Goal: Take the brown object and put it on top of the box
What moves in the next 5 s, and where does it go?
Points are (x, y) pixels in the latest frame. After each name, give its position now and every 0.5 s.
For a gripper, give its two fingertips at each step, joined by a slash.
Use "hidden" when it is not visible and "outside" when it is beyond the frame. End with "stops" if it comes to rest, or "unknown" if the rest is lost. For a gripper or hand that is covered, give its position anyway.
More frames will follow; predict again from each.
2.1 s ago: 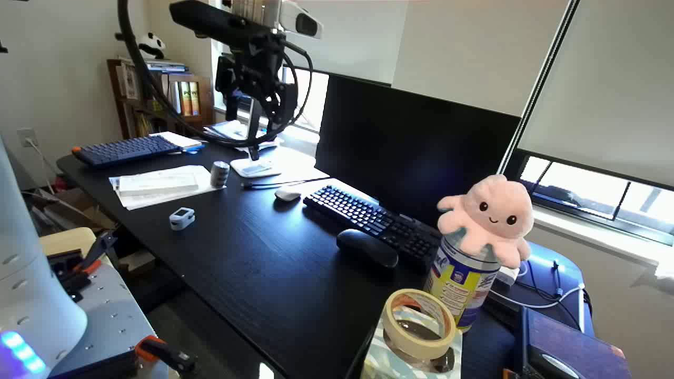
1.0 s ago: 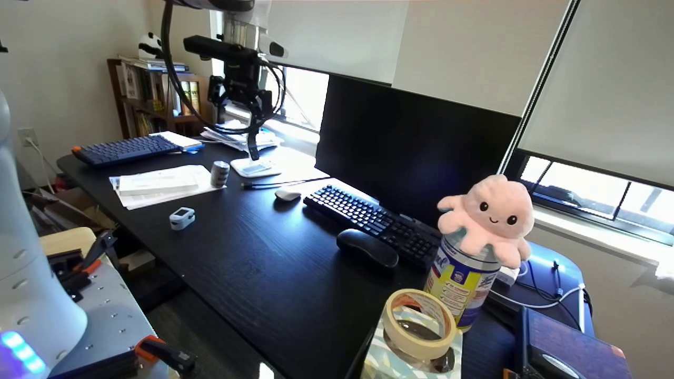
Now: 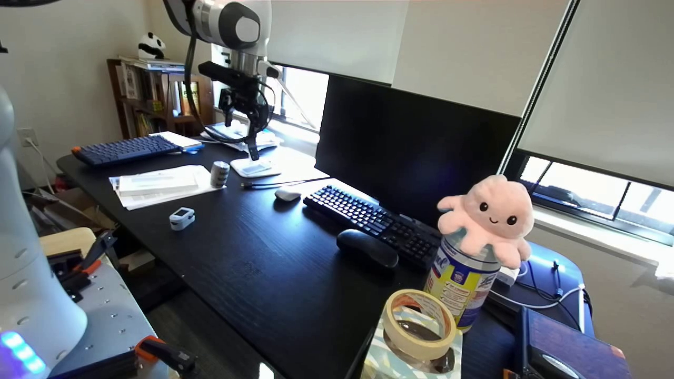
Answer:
small brown can with printed label: (219, 175) (219, 175) (219, 175) (219, 175) (217, 174) (224, 178) (240, 190) (245, 201) (262, 212) (288, 233) (333, 227)
black robot gripper: (227, 126)/(258, 136) (215, 141)/(245, 152) (204, 155)/(234, 168) (207, 165)/(233, 175) (209, 168)/(229, 176) (218, 172)/(234, 180) (235, 182)/(249, 189) (239, 191)/(254, 200) (256, 201)/(270, 213) (283, 219)/(297, 236) (325, 207)/(347, 227)

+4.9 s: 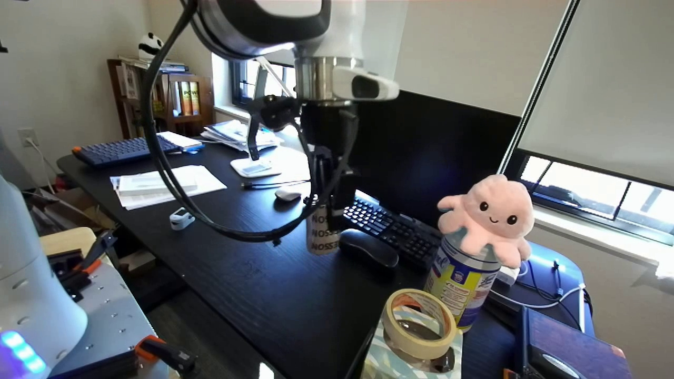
small brown can with printed label: (323, 226) (396, 229) (399, 257) (419, 278) (421, 257) (415, 276) (420, 309) (432, 320) (442, 326) (437, 353) (437, 355)
roll of masking tape: (418, 324) (418, 324) (421, 327) (439, 351) stops
patterned tissue box: (411, 356) (411, 356) (412, 357) (423, 369) stops
black robot gripper: (316, 206)/(336, 226) (386, 209)/(417, 231) (390, 240)/(420, 265) (407, 257)/(439, 282) (410, 235)/(442, 258) (404, 250)/(436, 278) (411, 276)/(444, 311) (422, 287)/(457, 322) (432, 294)/(467, 330) (427, 293)/(475, 345) (428, 257)/(497, 305)

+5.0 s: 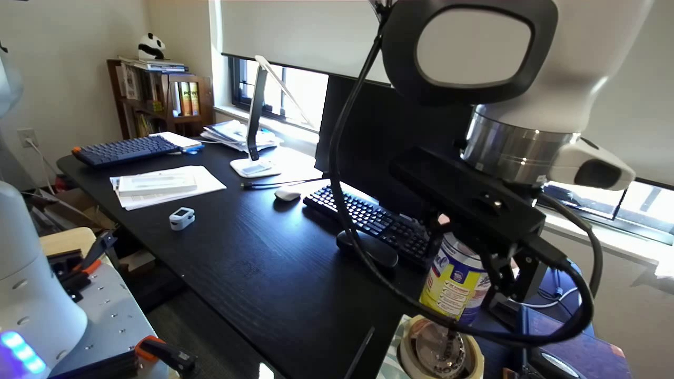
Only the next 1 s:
black robot gripper: (428, 257)/(497, 305) (362, 199)/(412, 236) (281, 184)/(318, 201)

